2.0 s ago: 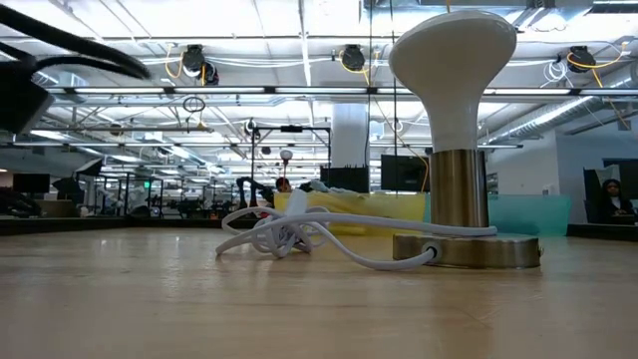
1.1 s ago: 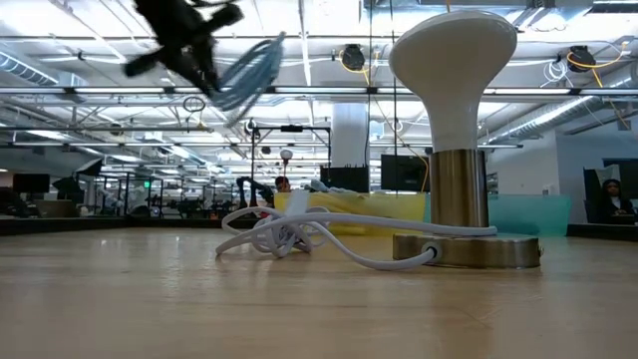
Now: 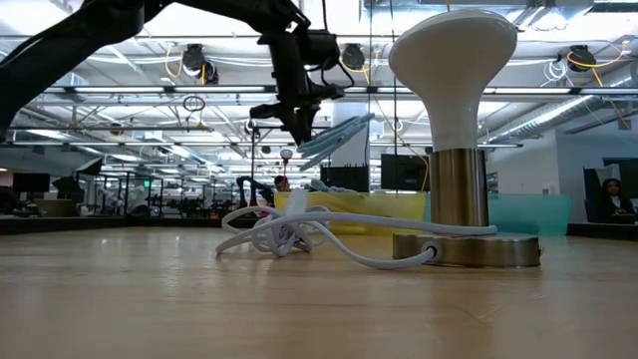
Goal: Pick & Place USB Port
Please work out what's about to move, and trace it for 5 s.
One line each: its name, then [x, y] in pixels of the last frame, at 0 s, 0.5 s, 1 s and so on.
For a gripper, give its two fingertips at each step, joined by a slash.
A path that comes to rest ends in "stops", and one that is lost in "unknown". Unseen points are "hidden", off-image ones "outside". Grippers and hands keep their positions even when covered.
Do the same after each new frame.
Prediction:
coiled light blue cable: [334, 138] [345, 137] [357, 145] [357, 161] [357, 178] [357, 193] [357, 195] [358, 197] [376, 189] [373, 203] [371, 207]
robot's left gripper: [304, 148]/[306, 147] [316, 148]/[318, 147] [327, 150]/[333, 148] [330, 149]/[335, 147] [331, 149]/[338, 146] [339, 146]/[356, 137] [380, 133]/[380, 133] [358, 177]/[358, 177] [352, 207]/[352, 207] [364, 166]/[364, 166] [357, 39]/[357, 38]

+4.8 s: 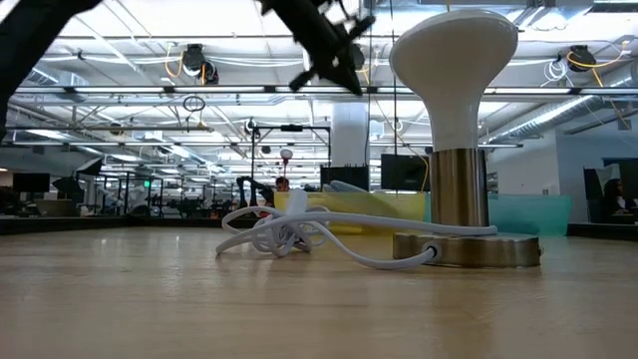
robot's left gripper: [362, 98]/[362, 98] outside outside [169, 35]/[169, 35] [146, 114]/[146, 114] [145, 138]/[144, 137] stops
robot's right gripper: outside outside outside [537, 50]/[537, 50] [546, 103]/[546, 103] [540, 137]/[540, 137] [531, 95]/[531, 96] [527, 66]/[526, 66] stops

